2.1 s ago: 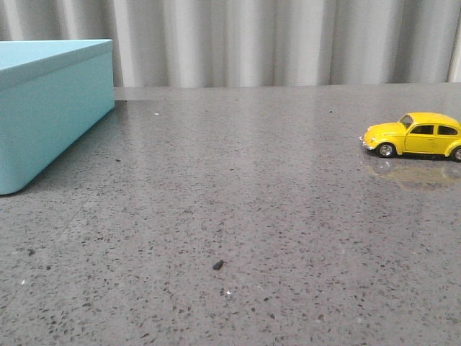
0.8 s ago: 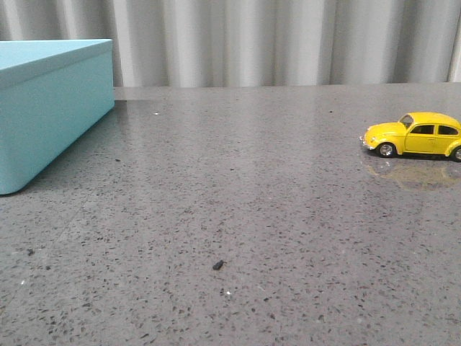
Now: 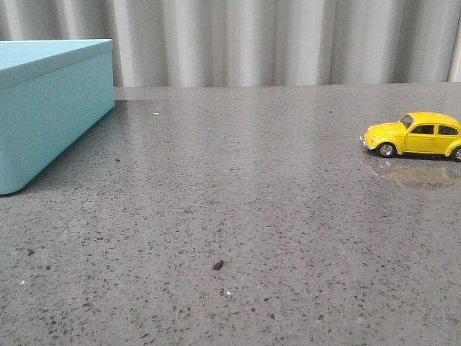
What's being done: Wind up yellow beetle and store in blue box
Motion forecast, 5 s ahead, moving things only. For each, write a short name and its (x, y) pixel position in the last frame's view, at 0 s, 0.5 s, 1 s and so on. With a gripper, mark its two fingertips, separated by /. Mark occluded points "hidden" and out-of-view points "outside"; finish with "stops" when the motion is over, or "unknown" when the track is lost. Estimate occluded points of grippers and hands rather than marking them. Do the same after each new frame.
yellow toy beetle car: (416, 136) (416, 136) (416, 136) (416, 136) (415, 136) (414, 136) (424, 137) (443, 139) (436, 137) (332, 133) (176, 130)
right gripper: outside outside (454, 59)/(447, 53) (440, 83)/(430, 78) (429, 104)/(418, 99) (425, 112)/(416, 108) (436, 116)/(429, 112) (448, 117)/(442, 112) outside outside outside

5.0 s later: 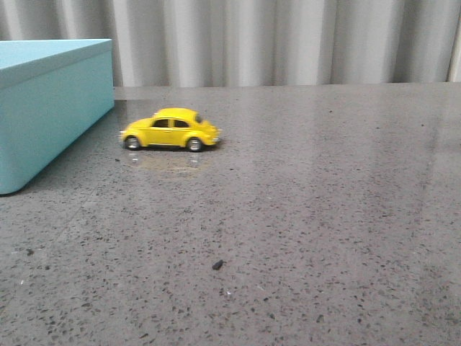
yellow toy beetle car: (170, 130) (127, 129) stops
left gripper: outside outside outside outside outside (133, 20)/(121, 2) (121, 69)/(113, 20) (116, 116)/(120, 68) (128, 125)/(131, 79) (122, 133)/(125, 89) (125, 143)/(128, 102)

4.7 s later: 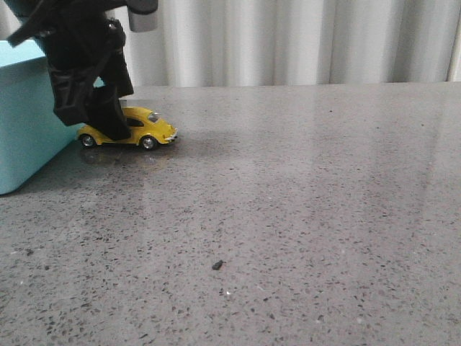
yellow toy beetle car: (128, 129) (128, 129) (130, 127) (133, 124) (133, 121) (156, 75) hidden hidden hidden hidden hidden
left gripper: (123, 137)/(126, 94) (126, 147)/(129, 107) (128, 140)/(131, 105) (130, 133)/(133, 102) (129, 128)/(133, 99) (152, 81)/(153, 52) outside outside outside outside outside

